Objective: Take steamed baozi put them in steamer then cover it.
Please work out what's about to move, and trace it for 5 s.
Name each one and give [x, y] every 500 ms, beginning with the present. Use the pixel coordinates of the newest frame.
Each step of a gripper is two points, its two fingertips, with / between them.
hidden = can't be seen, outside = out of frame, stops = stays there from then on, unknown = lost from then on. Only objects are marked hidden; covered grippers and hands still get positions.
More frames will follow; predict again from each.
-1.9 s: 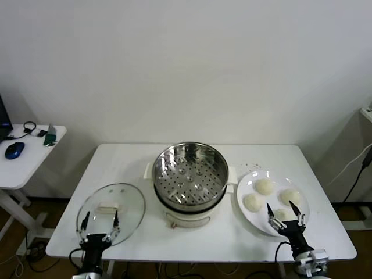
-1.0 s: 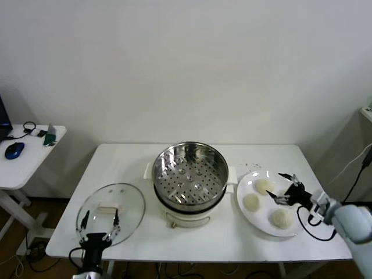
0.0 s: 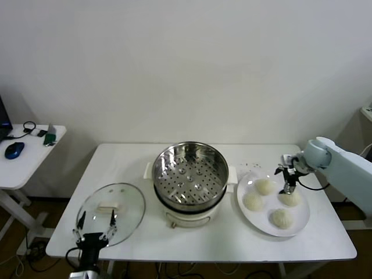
white baozi: [264, 187] [264, 187] [263, 186] [263, 181] [254, 156] [230, 138] [206, 148] [191, 162] [190, 165] stops
robot's left gripper: [85, 213]/[112, 211] [84, 214]/[111, 212] [83, 214]/[110, 212] [81, 216]/[108, 214] [83, 216]/[110, 214] [83, 218]/[111, 216] [83, 218]/[110, 217] [82, 221]/[110, 219] [82, 222]/[109, 220] [83, 220]/[110, 218] [86, 217]/[114, 215]
robot's right gripper: [275, 175]/[279, 194] [267, 178]/[271, 196] [264, 179]/[268, 196] [263, 174]/[267, 189] [249, 145]/[259, 160] [218, 133]/[236, 142] [191, 149]/[210, 152] [183, 163]/[202, 164] [182, 164]/[203, 165] [202, 147]/[223, 156] [245, 153]/[257, 172]

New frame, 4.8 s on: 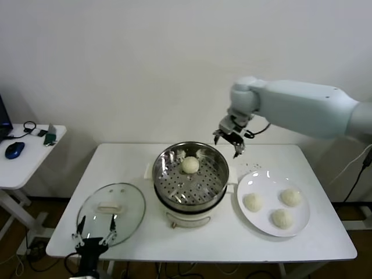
white baozi: [253, 202] [253, 202] [253, 202] [253, 202] [253, 202] [252, 188] [247, 162] [218, 143] [185, 160] [177, 178] [176, 184]
robot's left gripper: [85, 218]/[112, 216] [86, 216]/[114, 215] [82, 221]/[110, 219] [81, 223]/[109, 221] [81, 224]/[109, 222] [83, 224]/[111, 223] [87, 223]/[114, 221] stops
robot's right gripper: [225, 147]/[241, 162] [258, 170]/[267, 190] [258, 189]/[264, 209] [252, 193]/[258, 213] [251, 195]/[256, 213] [253, 188]/[257, 205] [247, 150]/[250, 167] [212, 135]/[214, 153] [182, 156]/[186, 174] [176, 171]/[181, 189] [176, 172]/[181, 191]

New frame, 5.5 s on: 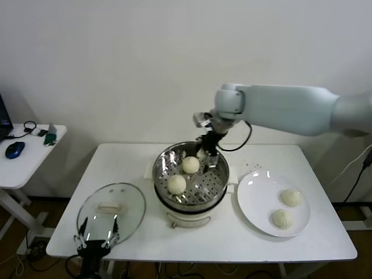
white baozi: [282, 219] [282, 219] [282, 219] [282, 219] [282, 218] [282, 216] [275, 189] [252, 176] [222, 182] [197, 188] [196, 193]
robot's left gripper: [87, 220]/[115, 219] [90, 219]/[117, 219] [87, 224]/[115, 223] [85, 226]/[113, 225] [84, 228]/[112, 227] [83, 228]/[111, 226] [85, 226]/[113, 225] [87, 225]/[115, 225] [88, 228]/[116, 227] stops
robot's right gripper: [202, 154]/[210, 174] [258, 166]/[269, 187] [281, 194]/[292, 216] [282, 207]/[292, 229] [279, 209]/[289, 230] [279, 210]/[289, 229] [270, 184]/[283, 201] [240, 154]/[260, 165] [202, 168]/[224, 172] [188, 192]/[210, 191] [188, 195]/[210, 194]

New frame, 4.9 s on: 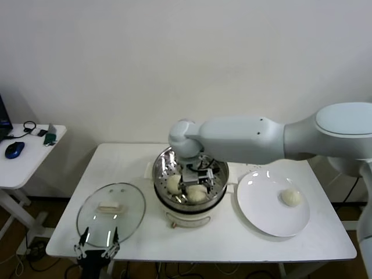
white baozi: [291, 197] [291, 197] [291, 197] [291, 197] [291, 197] [291, 197] [291, 197] [285, 188] [263, 163] [232, 147] [208, 158]
robot's right gripper: [189, 196]/[210, 194] [186, 190]/[210, 189] [211, 163]/[233, 174] [266, 163]/[279, 182] [289, 181]/[299, 200] [292, 187]/[300, 206] [290, 190]/[297, 207] [288, 185]/[293, 202] [265, 155]/[267, 170] [234, 138]/[235, 154] [209, 152]/[212, 169]

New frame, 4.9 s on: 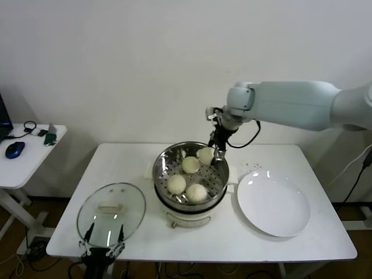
white baozi: [208, 156] [208, 174] stops
robot's left gripper: [94, 225]/[121, 227] [94, 224]/[122, 226] [95, 224]/[123, 225] [94, 223]/[122, 224] [93, 216]/[121, 218] [96, 208]/[124, 211] [92, 201]/[120, 206] [93, 197]/[112, 210] [102, 198]/[108, 213] [107, 199]/[110, 213] [107, 191]/[110, 205]
robot's right gripper: [211, 149]/[214, 166] [210, 167]/[214, 183] [210, 169]/[215, 186] [210, 161]/[215, 180] [208, 136]/[209, 157] [219, 121]/[210, 141] [247, 128]/[230, 141] [282, 158]/[261, 164] [301, 179]/[279, 181] [303, 187]/[281, 188] [302, 190]/[280, 192]

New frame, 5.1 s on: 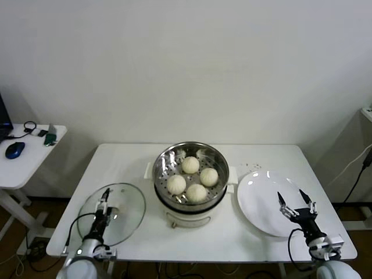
glass lid with white handle: [111, 215] [111, 215] [109, 215] [101, 209] [87, 195] [95, 177] [139, 168] [180, 168] [192, 170] [191, 172] [191, 174]
robot's left gripper: [108, 191]/[111, 204] [110, 189]/[112, 200] [111, 195]/[112, 198] [104, 191]/[105, 192] [86, 177]/[87, 178] [85, 156]/[86, 157] [130, 146]/[130, 147] [175, 144]/[175, 145] [193, 148]/[193, 150] [191, 149]/[191, 150] [190, 150]/[190, 152]
robot's right gripper: [302, 190]/[279, 192] [299, 192]/[277, 194] [297, 192]/[275, 195] [301, 190]/[278, 193] [297, 185]/[275, 189] [287, 180]/[266, 185] stops

